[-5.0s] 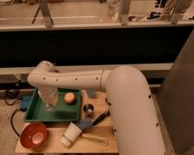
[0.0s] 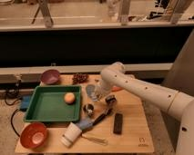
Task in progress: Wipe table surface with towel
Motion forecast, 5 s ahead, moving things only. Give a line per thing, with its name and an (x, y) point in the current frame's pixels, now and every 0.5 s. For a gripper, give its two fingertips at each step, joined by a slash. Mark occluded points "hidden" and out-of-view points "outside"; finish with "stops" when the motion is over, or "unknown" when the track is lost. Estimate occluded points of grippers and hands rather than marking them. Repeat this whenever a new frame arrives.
small grey towel: (95, 97) (96, 98) (97, 100) (99, 101) (100, 103) (102, 104) (103, 104) (104, 105) (106, 105) (107, 105) (108, 106)
black binder clip: (111, 100) (111, 101) (111, 101) (111, 101) (112, 101) (112, 101) (113, 101) (115, 101) (117, 101) (118, 102) (120, 102)
robot's right gripper: (97, 98)/(95, 97) (98, 99)/(96, 98) (99, 101)/(98, 99) (101, 101)/(100, 100) (103, 102)/(102, 101) (102, 103)/(101, 103) (99, 105)/(99, 104) (101, 106)/(98, 104) (104, 104)/(103, 104) (109, 104)/(108, 104) (110, 105)/(109, 105)

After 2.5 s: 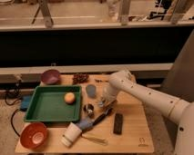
small grey towel: (102, 104) (103, 104) (104, 105) (106, 105) (107, 105) (108, 106) (108, 106) (107, 106) (105, 108) (100, 108) (100, 106)
black-handled utensil: (102, 117) (103, 117) (104, 117) (104, 116) (105, 116) stops
black binder clip: (112, 101) (113, 101) (115, 101) (117, 101) (118, 102) stops
robot's right gripper: (102, 103)/(101, 103) (99, 105)/(99, 104) (101, 106)/(98, 104) (104, 104)/(103, 104) (109, 104)/(108, 104) (110, 105)/(109, 105) (109, 106)/(108, 106) (109, 107)/(108, 106) (107, 108)/(106, 107) (102, 109)/(100, 108) (98, 103)/(97, 103)

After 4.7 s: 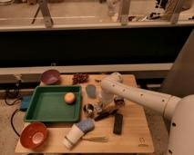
small grey towel: (98, 108) (101, 104) (104, 101) (108, 98) (113, 101) (110, 106) (104, 108) (97, 106) (99, 100) (106, 98) (112, 101)
black binder clip: (119, 101) (119, 101) (119, 101) (120, 101) (124, 106) (126, 109) stops
dark rectangular eraser: (118, 124) (118, 124) (118, 124) (118, 124) (119, 127) (119, 130) stops
robot's right gripper: (100, 107)/(99, 107) (97, 102)/(95, 102) (98, 100)/(97, 99) (109, 98)/(108, 97) (115, 101)/(114, 100) (113, 106)/(112, 106) (106, 110)/(104, 109) (100, 104)/(99, 104) (98, 99)/(97, 99) (106, 98)/(105, 97) (115, 100)/(114, 100)

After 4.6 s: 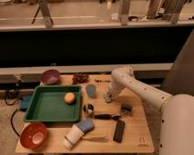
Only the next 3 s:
small grey towel: (108, 98) (113, 102) (112, 106) (103, 108) (99, 107) (100, 105) (103, 105)
robot's right gripper: (108, 98)/(107, 97) (116, 101)/(115, 101) (114, 106)/(113, 105) (105, 108)/(103, 108) (98, 105)/(97, 105) (104, 104)/(103, 104) (105, 104)/(104, 104)

